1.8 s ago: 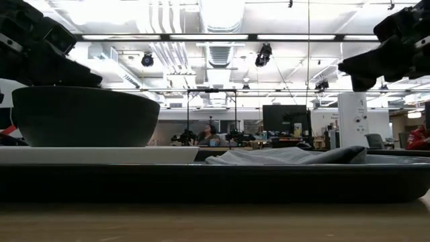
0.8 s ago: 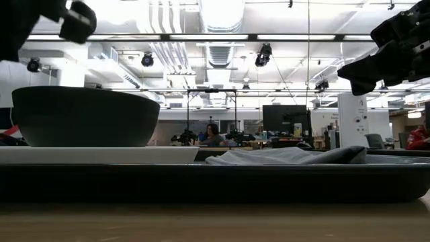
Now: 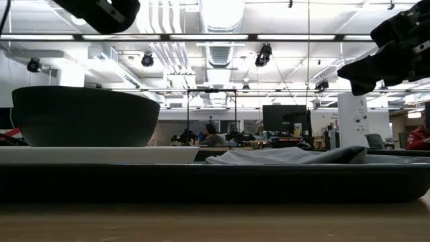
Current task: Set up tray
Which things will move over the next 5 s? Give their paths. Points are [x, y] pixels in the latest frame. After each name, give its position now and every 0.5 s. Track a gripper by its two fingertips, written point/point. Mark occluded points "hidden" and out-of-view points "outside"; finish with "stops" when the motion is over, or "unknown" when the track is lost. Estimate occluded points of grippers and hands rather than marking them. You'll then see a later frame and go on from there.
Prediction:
fork with teal handle: hidden hidden hidden hidden hidden hidden hidden hidden hidden [135, 26] [201, 47]
robot's left gripper: outside outside outside outside outside outside outside outside [49, 21]/[46, 21] [157, 32]/[156, 32] [197, 48]/[196, 48]

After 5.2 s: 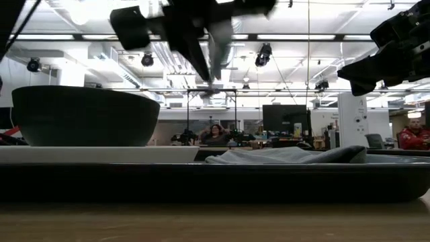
fork with teal handle: [217, 57] [249, 104] [273, 138] [275, 152] [271, 158] [272, 157] [266, 159] stops
robot's left gripper: [212, 74]/[211, 74] [233, 111]/[232, 112] [254, 123]/[253, 124] [258, 141]/[257, 141] [261, 147]/[258, 148] [268, 145]/[263, 147] [256, 148]/[251, 149] [285, 117]/[262, 124] [280, 89]/[269, 89] [240, 99]/[219, 85] [195, 38]/[180, 28]

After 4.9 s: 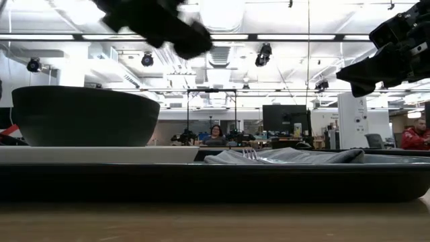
robot's left gripper: [209, 47]/[193, 38] [157, 48]/[147, 39] [135, 42]/[128, 34] [120, 31]/[111, 21] [108, 26]/[98, 16] [101, 28]/[91, 18] [103, 53]/[93, 47] [103, 57]/[93, 53] [105, 69]/[95, 64] [106, 82]/[96, 78] [107, 88]/[97, 84]

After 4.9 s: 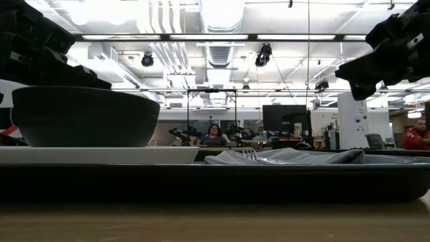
robot's left gripper: [107, 88]/[97, 84] [110, 76]/[100, 71] [103, 49]/[93, 41] [103, 61]/[93, 53] stops
robot's right gripper: [338, 71]/[335, 74] [337, 79]/[334, 82] [337, 79]/[334, 83] [336, 74]/[333, 78] [349, 79]/[346, 84] [378, 80]/[375, 86] outside outside outside outside outside

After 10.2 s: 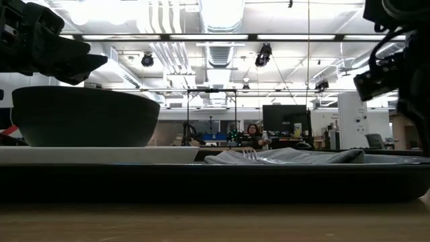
spoon with teal handle: hidden hidden [418, 132] [401, 119] [358, 104] [309, 115] [260, 125] [232, 141] [233, 160] stops
robot's right gripper: outside outside outside [413, 124]/[416, 125] [322, 118]/[326, 119] [263, 138]/[267, 139] [231, 138]/[234, 139] [229, 142]/[232, 143] [229, 183]/[233, 184] [232, 171]/[236, 172] [226, 169]/[241, 174]

